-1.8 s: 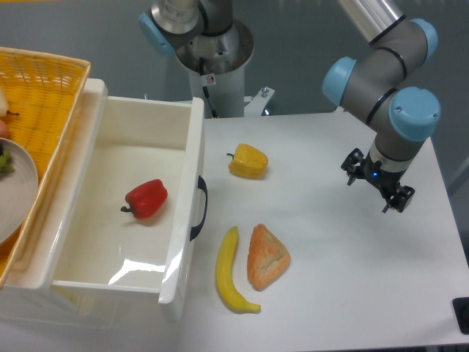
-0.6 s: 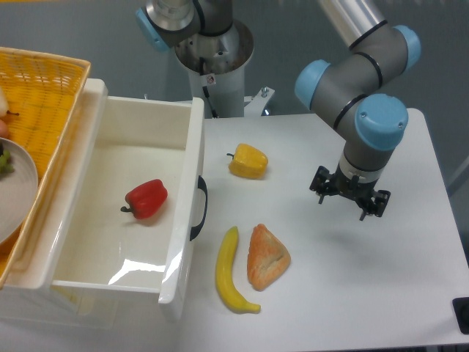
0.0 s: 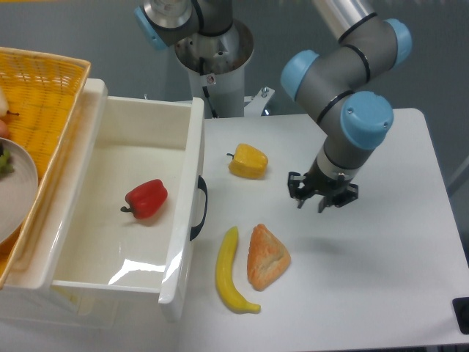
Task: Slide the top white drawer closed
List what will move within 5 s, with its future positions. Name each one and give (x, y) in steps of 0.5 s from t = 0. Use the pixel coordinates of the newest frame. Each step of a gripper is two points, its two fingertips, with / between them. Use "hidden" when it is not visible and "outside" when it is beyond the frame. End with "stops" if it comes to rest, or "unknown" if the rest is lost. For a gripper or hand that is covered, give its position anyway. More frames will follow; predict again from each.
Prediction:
white drawer with black handle: (128, 204) (128, 204) (128, 204) (128, 204) (128, 204) (128, 204) (128, 204) (128, 204) (125, 203) (121, 202) (115, 201)
red bell pepper: (146, 199) (146, 199) (146, 199) (146, 199) (146, 199) (146, 199) (146, 199) (146, 199) (144, 198) (140, 197) (134, 196)
gripper: (321, 208)/(299, 203) (264, 212)/(256, 211) (243, 211)/(242, 211) (232, 211)/(231, 211) (224, 211)/(223, 211) (218, 209)/(217, 209) (213, 207)/(212, 206) (208, 206)/(207, 206) (205, 204)/(204, 204) (202, 202)/(201, 202) (196, 202)/(194, 202)

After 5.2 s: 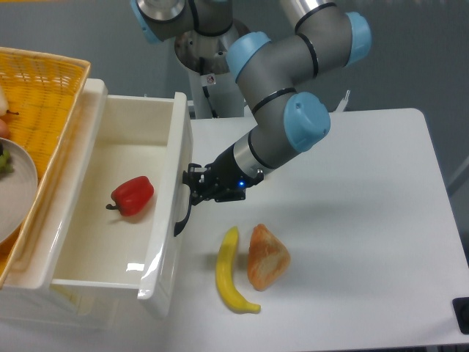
white drawer with black handle: (113, 200) (105, 199) (98, 198) (91, 198) (86, 198) (79, 199) (70, 199) (64, 199) (57, 198) (50, 198) (45, 197)
red bell pepper: (132, 196) (124, 195) (116, 194) (108, 194) (102, 194) (95, 194) (86, 195) (80, 194) hidden hidden hidden
gripper: (193, 202)/(191, 201) (184, 199)/(182, 199) (177, 198)/(175, 197) (168, 199)/(166, 198) (162, 196)/(160, 195) (158, 194)/(155, 193) (148, 197)/(145, 196) (142, 196)/(139, 195) (135, 197)/(132, 195) (129, 197)/(126, 196) (123, 196)/(120, 195)

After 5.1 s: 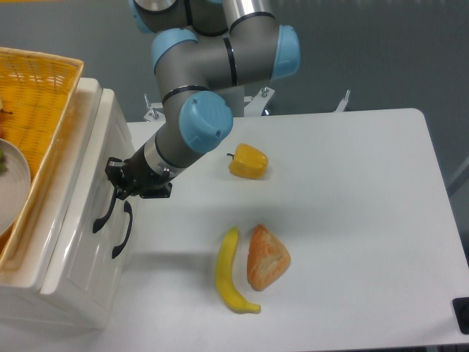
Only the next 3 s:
gripper: (121, 196)/(118, 194) (135, 198)/(132, 196) (200, 198)/(196, 197) (269, 194)/(261, 191) (309, 197)/(296, 192) (352, 203)/(313, 188) (387, 196)/(349, 179)

